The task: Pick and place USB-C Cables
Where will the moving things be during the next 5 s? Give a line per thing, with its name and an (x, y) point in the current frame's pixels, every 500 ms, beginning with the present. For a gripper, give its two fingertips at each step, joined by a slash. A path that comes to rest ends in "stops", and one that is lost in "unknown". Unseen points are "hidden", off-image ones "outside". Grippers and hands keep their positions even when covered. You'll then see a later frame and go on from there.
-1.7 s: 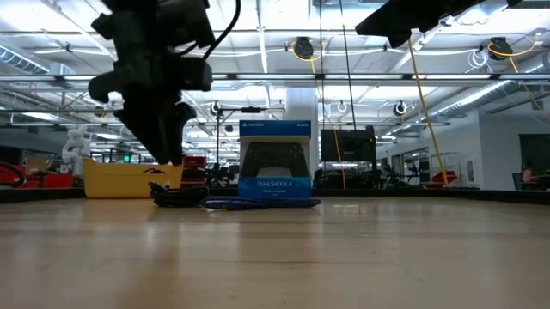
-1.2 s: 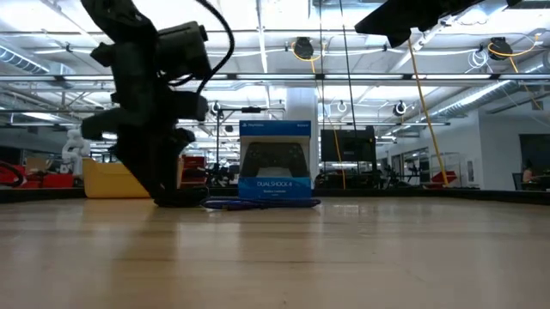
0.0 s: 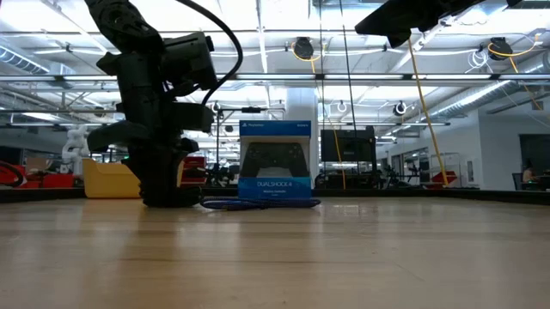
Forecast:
black coiled cable: (172, 196) (170, 156) (168, 117) (166, 77) (134, 48) (122, 36) (127, 48) (129, 72) (131, 96) (134, 126) (132, 154)
robot's left gripper: (173, 211)/(169, 212) (162, 198)/(159, 198) (174, 142)/(171, 142) (166, 82)/(164, 80) (130, 47)/(127, 45) (119, 31)/(116, 28) (133, 50)/(131, 49) (132, 77)/(132, 76) (138, 101)/(139, 100) (146, 132)/(147, 132) (144, 161)/(146, 161)
robot's right gripper: (354, 35)/(354, 35) (355, 35)/(354, 36) (355, 37)/(355, 37) (355, 37)/(355, 38) (355, 37)/(355, 37) (355, 36)/(355, 36) (355, 36)/(355, 36) (355, 37)/(355, 38) (357, 41)/(357, 41) (360, 47)/(359, 47) (359, 46)/(359, 47)

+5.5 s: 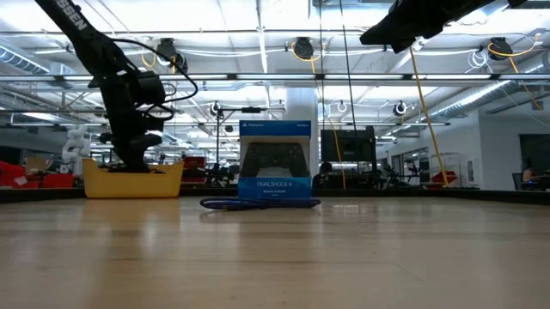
robot's left gripper: (140, 173)/(142, 173) (139, 163)/(146, 164) (153, 114)/(158, 114) (152, 79)/(152, 78) (160, 57)/(160, 57) (170, 60)/(170, 60) (173, 78)/(173, 77) (175, 78)/(175, 77) (177, 76)/(177, 75) (177, 76)/(177, 75) (181, 71)/(180, 70)
robot's right gripper: (359, 46)/(359, 47) (359, 46)/(359, 47) (359, 45)/(358, 45) (347, 32)/(347, 33) (319, 52)/(319, 53) (299, 73)/(299, 73) (281, 137)/(281, 137) (282, 189)/(282, 188) (274, 221)/(272, 217) (275, 220)/(274, 218) (276, 214)/(275, 213)

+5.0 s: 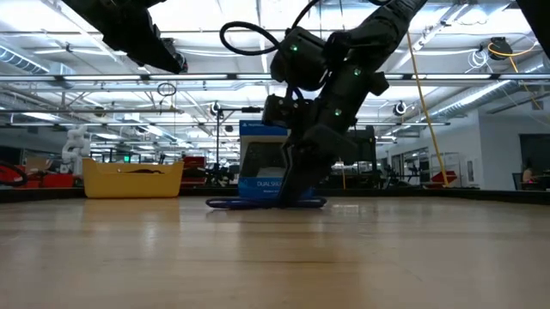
blue bundled cable: (266, 203) (268, 157) (312, 106) (356, 55) (400, 3) (388, 4) (376, 5) (364, 3) (337, 2) (313, 3) (313, 3)
robot's left gripper: (181, 71)/(180, 70) (182, 71)/(181, 70) (188, 63)/(187, 61) (186, 60)/(185, 59) (184, 54)/(183, 52) (203, 17)/(203, 15) outside outside outside outside outside
robot's right gripper: (276, 214)/(275, 213) (277, 169)/(277, 169) (301, 98)/(300, 100) (341, 22)/(340, 24) outside outside outside outside outside outside outside

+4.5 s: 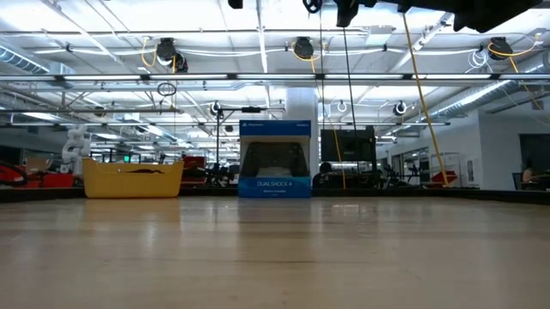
blue bundled cable: (313, 3) (313, 3) (313, 3) (313, 3) hidden hidden hidden (126, 12) (100, 29) (105, 43) (121, 67)
robot's left gripper: outside outside outside outside outside outside outside outside (105, 38)/(103, 36) (113, 44)/(111, 44) (139, 70)/(139, 70)

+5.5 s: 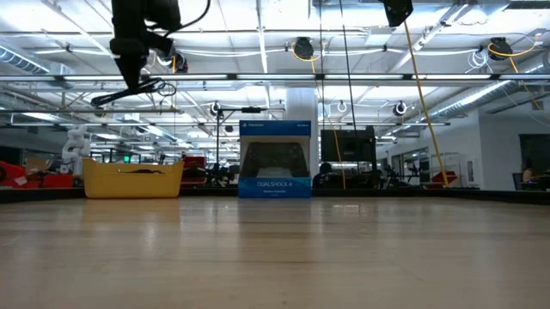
blue bundled cable: (128, 92) (138, 112) (149, 135) (135, 157) (135, 172) stops
robot's left gripper: (135, 93)/(135, 93) (145, 113)/(145, 113) (155, 136)/(155, 136) (141, 159)/(141, 159) (141, 163)/(141, 165) (152, 127)/(155, 128) (154, 36)/(154, 36) outside outside (142, 8)/(141, 7) (144, 40)/(143, 40)
robot's right gripper: outside outside outside/(354, 3) outside/(357, 10) outside/(357, 10) outside/(356, 9) outside outside outside (353, 19)/(352, 19) (353, 38)/(353, 38)

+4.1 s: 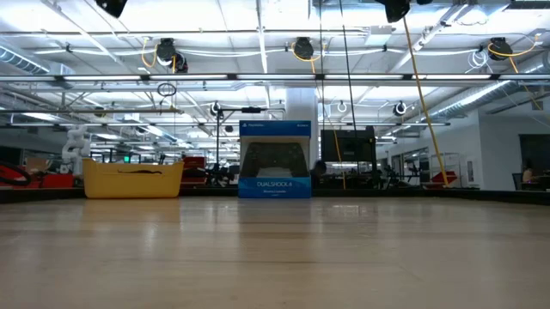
robot's left gripper: outside (141, 18)/(140, 17) (144, 44)/(144, 44) (151, 55)/(150, 54) (149, 54)/(148, 53) (151, 74)/(151, 74) (150, 73)/(150, 73) (152, 88)/(152, 88) (153, 89)/(153, 89) (154, 87)/(153, 86) (154, 84)/(153, 84)
robot's right gripper: outside (352, 25)/(352, 25) (353, 39)/(353, 39) (364, 62)/(364, 62) (385, 83)/(385, 83) (396, 78)/(396, 78) (402, 83)/(402, 83) (406, 80)/(406, 80) (417, 72)/(417, 72) (426, 72)/(426, 72) (426, 85)/(426, 85)

